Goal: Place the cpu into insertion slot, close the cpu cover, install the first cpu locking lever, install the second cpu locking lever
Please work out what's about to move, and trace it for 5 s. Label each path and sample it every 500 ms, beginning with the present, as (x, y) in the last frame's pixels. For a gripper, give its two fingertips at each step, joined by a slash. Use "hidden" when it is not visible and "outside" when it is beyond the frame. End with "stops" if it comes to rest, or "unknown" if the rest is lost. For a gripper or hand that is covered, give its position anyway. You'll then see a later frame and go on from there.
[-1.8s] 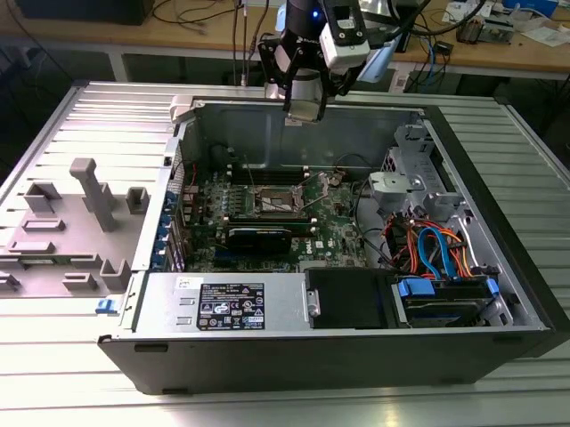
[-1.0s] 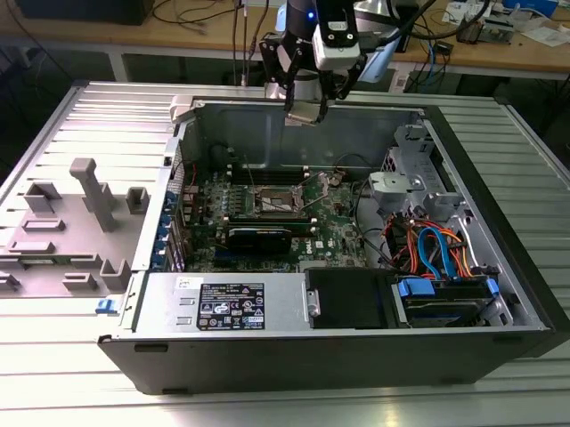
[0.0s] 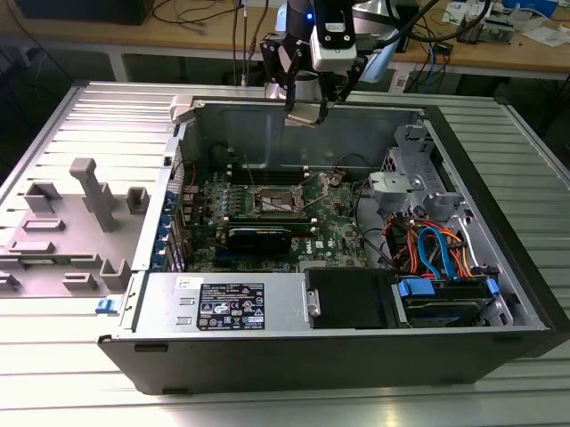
gripper: (319, 119)/(291, 111) (319, 119)/(291, 111) (319, 120)/(292, 111) (320, 121)/(293, 112) (320, 125)/(293, 115) (320, 128)/(293, 118) stops

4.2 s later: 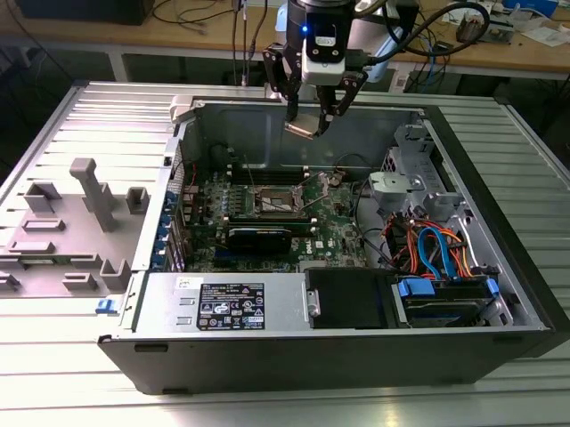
silver cpu chip: (304, 125) (304, 126) (304, 126) (304, 127) (304, 130) (303, 132) (302, 134) stops
gripper: (320, 131)/(294, 121) (320, 131)/(294, 121) (320, 132)/(294, 121) (319, 134)/(295, 122) (319, 137)/(296, 124) (318, 139)/(296, 125) (316, 142)/(296, 127) (314, 144)/(295, 129) stops

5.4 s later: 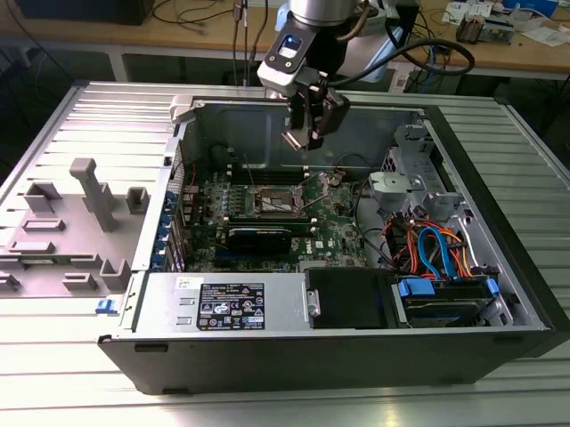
gripper: (311, 148)/(297, 130) (310, 149)/(298, 132) (308, 151)/(298, 133) (308, 151)/(298, 133) (308, 151)/(298, 133) (308, 151)/(298, 133) (308, 151)/(299, 133) (307, 152)/(300, 133) (306, 154)/(301, 135) (305, 156)/(301, 137) (304, 160)/(301, 141)

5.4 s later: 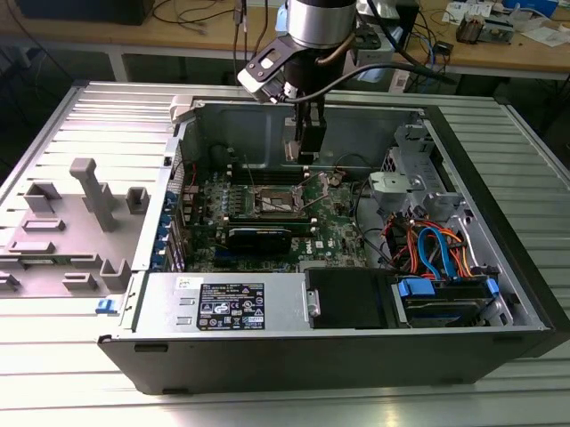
silver cpu chip: (301, 151) (301, 152) (301, 152) (301, 153) (301, 155) (301, 155) (301, 155) (301, 157) (299, 161) (297, 165) (292, 168)
gripper: (304, 162)/(302, 144) (304, 162)/(302, 144) (304, 163)/(302, 144) (304, 164)/(302, 145) (304, 165)/(301, 146) (304, 166)/(301, 147) (304, 166)/(301, 147) (303, 168)/(301, 149) (303, 173)/(300, 154) (299, 177)/(297, 158) (293, 180)/(291, 161)

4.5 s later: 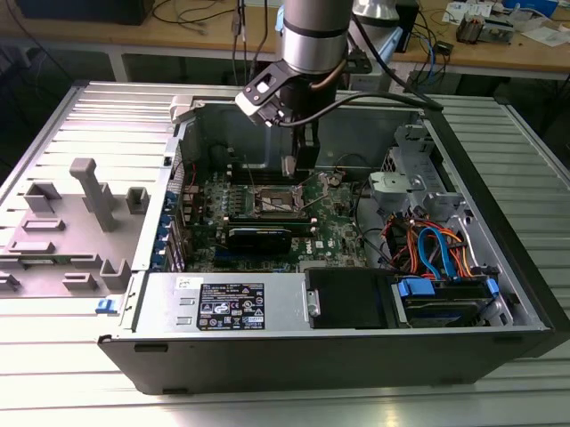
silver cpu chip: (297, 165) (292, 168) (290, 170) (289, 171) (289, 172) (289, 172) (289, 172) (286, 174) (284, 177) (282, 181) (280, 184)
gripper: (299, 177)/(297, 158) (293, 180)/(291, 161) (292, 181)/(290, 162) (292, 182)/(290, 163) (291, 183)/(290, 164) (291, 183)/(290, 164) (291, 183)/(290, 164) (291, 185)/(289, 166) (287, 188)/(285, 169) (284, 191)/(283, 173) (282, 195)/(281, 176)

